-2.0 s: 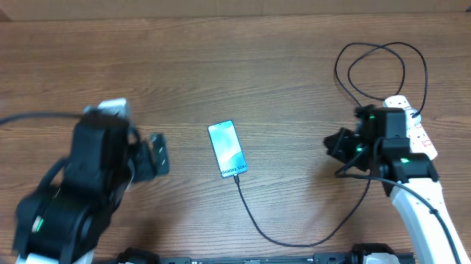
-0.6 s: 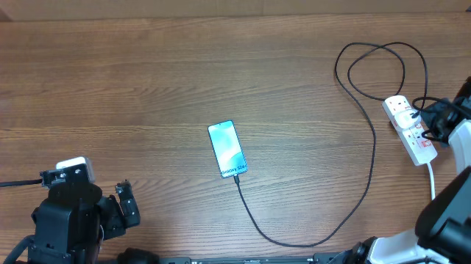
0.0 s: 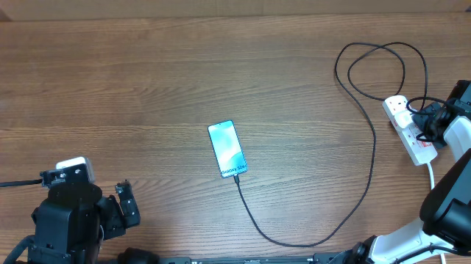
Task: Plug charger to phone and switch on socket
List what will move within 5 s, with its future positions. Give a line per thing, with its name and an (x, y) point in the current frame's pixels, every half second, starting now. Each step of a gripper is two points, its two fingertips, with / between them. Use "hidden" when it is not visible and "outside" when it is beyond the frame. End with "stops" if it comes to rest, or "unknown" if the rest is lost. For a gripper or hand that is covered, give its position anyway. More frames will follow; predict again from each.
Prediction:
robot's left gripper: (72, 202)/(125, 187) (72, 202)/(125, 187) (72, 202)/(125, 187) (72, 202)/(125, 187) (72, 202)/(125, 187) (71, 203)/(124, 187) (40, 258)/(91, 231) outside outside stops
robot's right gripper: (427, 126)/(427, 126) (424, 122)/(424, 122) (420, 125)/(421, 125) (420, 125)/(420, 125) (417, 126)/(417, 126) (408, 134)/(409, 134) (412, 116)/(412, 116) (418, 75)/(418, 75) (454, 39)/(455, 40) (462, 35)/(465, 36) outside

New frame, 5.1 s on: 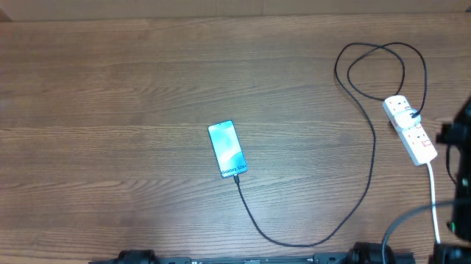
robot's right gripper: outside outside outside outside outside (462, 233)/outside (378, 141)/(426, 141) (354, 139)/(395, 141) (350, 144)/(388, 148) stops

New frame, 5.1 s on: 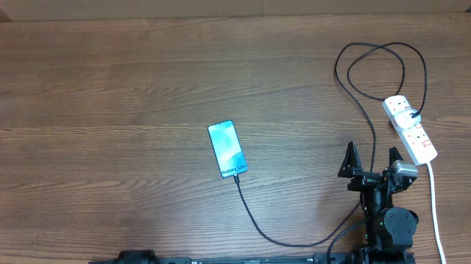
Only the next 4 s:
robot's left gripper: outside outside/(93, 251) (86, 192)/(130, 178) (121, 160)/(161, 158) (122, 154)/(163, 156) stops

